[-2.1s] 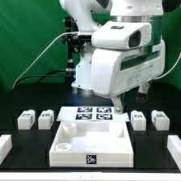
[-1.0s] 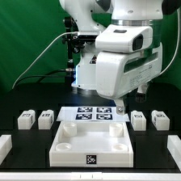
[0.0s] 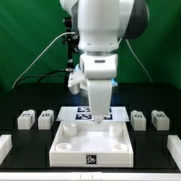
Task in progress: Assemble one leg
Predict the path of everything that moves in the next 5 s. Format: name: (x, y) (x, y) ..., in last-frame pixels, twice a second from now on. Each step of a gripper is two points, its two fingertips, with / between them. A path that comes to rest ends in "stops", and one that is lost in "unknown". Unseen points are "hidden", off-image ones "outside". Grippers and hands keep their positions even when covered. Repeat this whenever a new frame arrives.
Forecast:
white square tabletop: (92, 144) (92, 144) (94, 145) (94, 146) (113, 150) (137, 156) stops
gripper: (98, 123)/(96, 111) (91, 136)/(91, 123) (91, 131)/(91, 128) (91, 130)/(91, 129) (104, 134)/(104, 132) (127, 141)/(127, 140) (130, 143)/(129, 141) (131, 149)/(128, 136) (131, 150)/(127, 135) (130, 148)/(129, 132) (143, 128)/(158, 117)

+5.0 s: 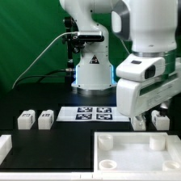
white table leg with tags: (161, 120) (161, 120) (161, 120) (161, 120) (161, 120) (161, 120) (164, 120) (164, 118) (161, 110) (160, 101) (168, 93)
gripper: (143, 128)/(158, 117) (150, 124)/(175, 118) (158, 118)/outside (152, 118)/(177, 112) (156, 117)/(179, 115) (156, 120)/(179, 119) (161, 120)/(175, 119) (163, 120)/(173, 119) (162, 120)/(173, 119) (156, 98)/(169, 96) (160, 89)/(174, 87)

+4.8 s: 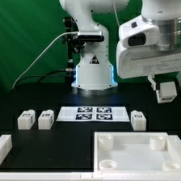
white table leg with tags: (166, 92) (171, 95) (179, 100) (175, 101) (172, 103) (172, 107) (174, 124) (174, 137) (174, 141) (174, 144) (173, 147)
gripper: (160, 88)/(173, 86) (164, 87)/(178, 85) (173, 88)/outside (163, 88)/(179, 86) (162, 90)/(178, 88) (161, 92)/(178, 90) (163, 107)/(179, 105) (164, 122)/(179, 120) (164, 126)/outside (163, 132)/(179, 130) (164, 135)/(179, 134)

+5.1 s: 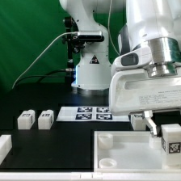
gripper: (163, 136)/(179, 134) (153, 138)/outside (153, 138)/outside (154, 139)/outside (154, 139)/outside (154, 139)/outside (163, 138)/(179, 136) (166, 135)/outside (169, 136)/(179, 142) (159, 134)/outside (155, 143)/outside

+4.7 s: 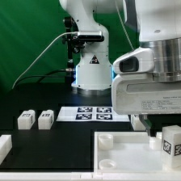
white table leg with tags: (173, 149) (173, 149) (173, 150) (172, 150) (174, 150) (174, 150) (173, 150) (170, 150) (172, 151) stops
gripper: (157, 136)/outside (155, 143)/outside (164, 140)/outside (166, 138)/(177, 144) (165, 136)/(179, 147) (161, 138)/outside (151, 149)/outside (161, 147)/(179, 146) (165, 144)/(177, 150) (169, 142)/(176, 153) (167, 135)/outside

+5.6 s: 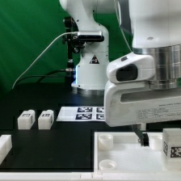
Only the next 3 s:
gripper: (149, 145)/outside (162, 142)/(179, 144) (166, 140)/(175, 147) (171, 138)/(171, 146) (174, 130)/(174, 145) (175, 123)/(177, 137) (175, 123)/(177, 138)

